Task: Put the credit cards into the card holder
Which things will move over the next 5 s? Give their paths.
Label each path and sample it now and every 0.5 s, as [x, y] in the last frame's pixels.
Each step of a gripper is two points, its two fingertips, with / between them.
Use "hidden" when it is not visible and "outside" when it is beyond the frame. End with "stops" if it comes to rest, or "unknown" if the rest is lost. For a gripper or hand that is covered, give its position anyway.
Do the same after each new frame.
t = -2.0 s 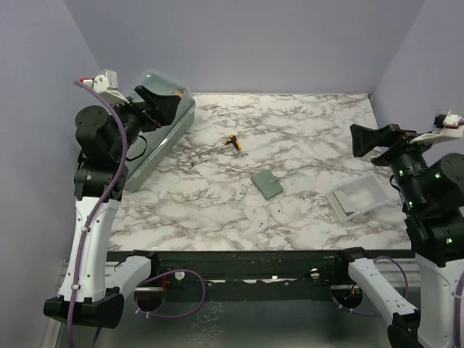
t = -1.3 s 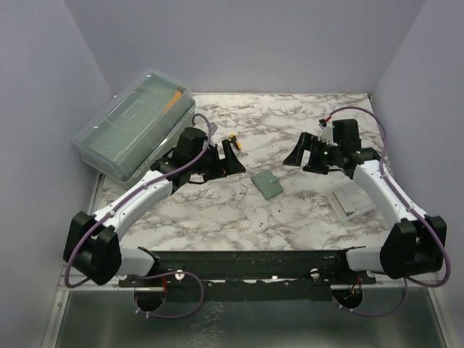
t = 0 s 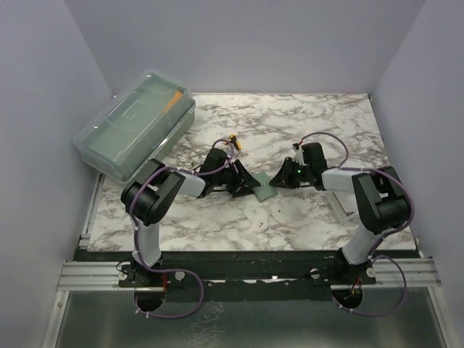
green card holder: [263, 186] [261, 187] [258, 192] [258, 194] [260, 195] [262, 195] [263, 198] [263, 200] [262, 200] [260, 193] [258, 192]
robot's left gripper: [253, 191]/[260, 184] [252, 191]/[258, 184] [245, 195]/[250, 188] [247, 191]/[254, 184] [256, 189]/[259, 185] [257, 187]/[258, 187] [256, 193]/[257, 192] [254, 195]/[255, 195] [255, 193]/[256, 193] [253, 184]/[254, 184] [252, 186]/[253, 186]
robot's right gripper: [270, 184]/[272, 184] [269, 185]/[271, 186] [267, 193]/[269, 194] [267, 196]/[268, 197] [267, 196]/[268, 198] [263, 193]/[271, 197] [261, 191]/[275, 193] [262, 197]/[275, 199] [266, 199]/[274, 201] [281, 206]/[287, 207] [268, 193]/[280, 195]

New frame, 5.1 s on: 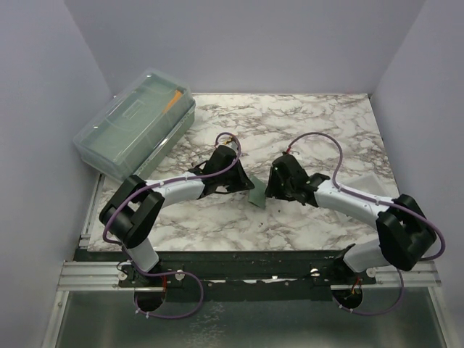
green card holder: [258, 192] [256, 194] [250, 197] [248, 198] [245, 199] [249, 199] [257, 200] [262, 202] stops
robot's left gripper: [252, 186]/[253, 186] [251, 189]/[252, 188] [231, 191]/[251, 187] [233, 200]/[252, 198] [233, 202]/[250, 199] [236, 199]/[251, 197] [241, 198]/[248, 197] [247, 197]/[247, 197] [251, 196]/[251, 196] [251, 196]/[251, 196] [244, 202]/[244, 202]
robot's right gripper: [267, 192]/[278, 194] [271, 194]/[271, 194] [258, 189]/[258, 189] [256, 190]/[256, 190] [264, 194]/[264, 194] [275, 202]/[275, 202] [282, 205]/[282, 205] [283, 205]/[283, 206] [276, 195]/[292, 198] [262, 195]/[276, 198] [251, 199]/[260, 202]

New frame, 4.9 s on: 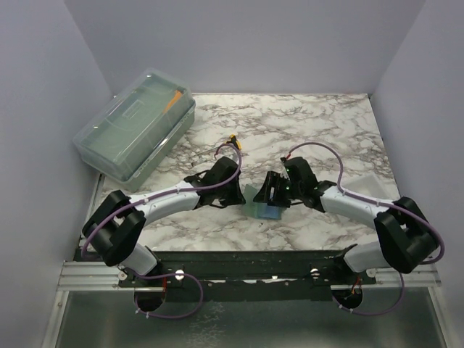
green card holder: [262, 203] [258, 205] [259, 205] [257, 205] [253, 207] [253, 207] [253, 207] [245, 201] [237, 195] [231, 192] [230, 194]
robot's left gripper: [245, 202]/[245, 202] [232, 207]/[238, 205] [239, 191]/[243, 190] [245, 202]/[245, 202] [241, 209]/[241, 209] [239, 208]/[239, 208] [235, 207]/[235, 207] [220, 202]/[220, 202] [220, 205]/[220, 204] [226, 185]/[227, 184] [227, 194]/[227, 194]
robot's right gripper: [255, 199]/[267, 202] [237, 198]/[245, 202] [242, 200]/[244, 201] [246, 203]/[249, 204] [260, 208]/[261, 209] [252, 195]/[256, 195] [268, 210]/[275, 211] [250, 188]/[254, 187] [238, 185]/[249, 184] [230, 197]/[231, 197] [234, 204]/[234, 204]

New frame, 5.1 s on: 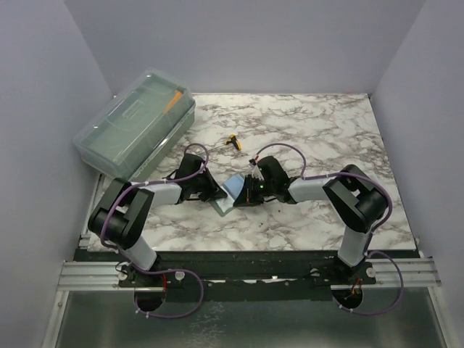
clear plastic tray: hidden [357, 197] [357, 197] [357, 197] [357, 197] [357, 197] [356, 197] [354, 198] [352, 199] [352, 198] [349, 191]
robot's left gripper: [226, 194]/[226, 194] [228, 182]/[230, 181] [228, 162]/[240, 159] [236, 182]/[250, 186] [239, 185]/[255, 193] stops
robot's right gripper: [234, 204]/[235, 204] [241, 183]/[247, 183] [314, 161]/[335, 173] [332, 163]/[359, 162] [331, 205]/[354, 199] [329, 206]/[350, 200] [326, 206]/[346, 200] [329, 203]/[344, 198] [334, 202]/[340, 200] [332, 200]/[340, 197] [329, 192]/[338, 189]

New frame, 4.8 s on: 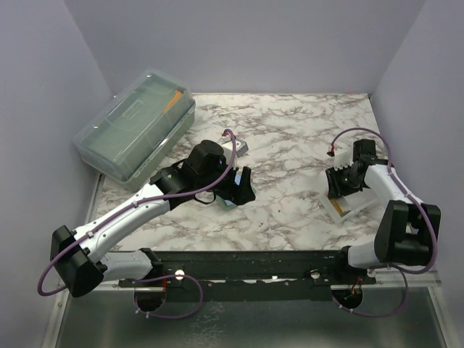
clear plastic tray: [350, 197] [348, 181] [347, 162] [344, 164] [342, 165] [337, 166] [333, 168] [329, 170] stops
stack of credit cards: [339, 204] [335, 186] [334, 167] [331, 169] [329, 170] [323, 171] [318, 172] [314, 173] [310, 174] [312, 173] [316, 170]
robot's right gripper: [330, 197]/[338, 194] [327, 180]/[336, 178] [328, 165]/[335, 163] [324, 172]/[335, 170] [323, 172]/[332, 171] [319, 175]/[328, 173] [313, 175]/[322, 173] [308, 173]/[318, 171] [300, 174]/[311, 172] [289, 183]/[311, 177] [302, 179]/[319, 173]

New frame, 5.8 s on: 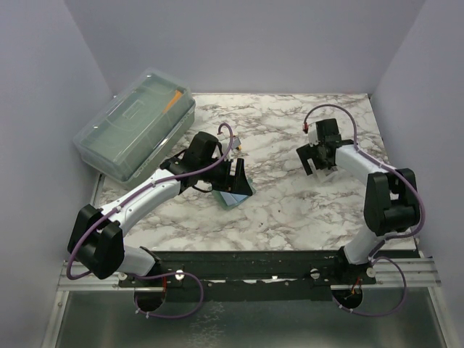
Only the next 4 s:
clear plastic tray: [330, 165] [335, 163] [341, 160] [338, 161] [335, 161] [333, 161] [332, 162] [330, 163] [328, 164]
stack of credit cards: [323, 166] [331, 163] [340, 159] [336, 160] [331, 162] [332, 161] [332, 161] stops
robot's left gripper: [238, 191]/[252, 193] [239, 191]/[253, 194] [240, 191]/[253, 193] [240, 191]/[253, 194] [240, 191]/[253, 194] [241, 192]/[254, 194] [242, 191]/[255, 193] [269, 191]/[282, 190] [290, 183]/[296, 181]
robot's right gripper: [309, 170]/[330, 161] [320, 141]/[345, 138] [315, 157]/[336, 158] [312, 164]/[332, 165] [312, 165]/[329, 167] [313, 164]/[326, 165] [317, 162]/[321, 163] [316, 164]/[319, 165] [311, 158]/[327, 163]

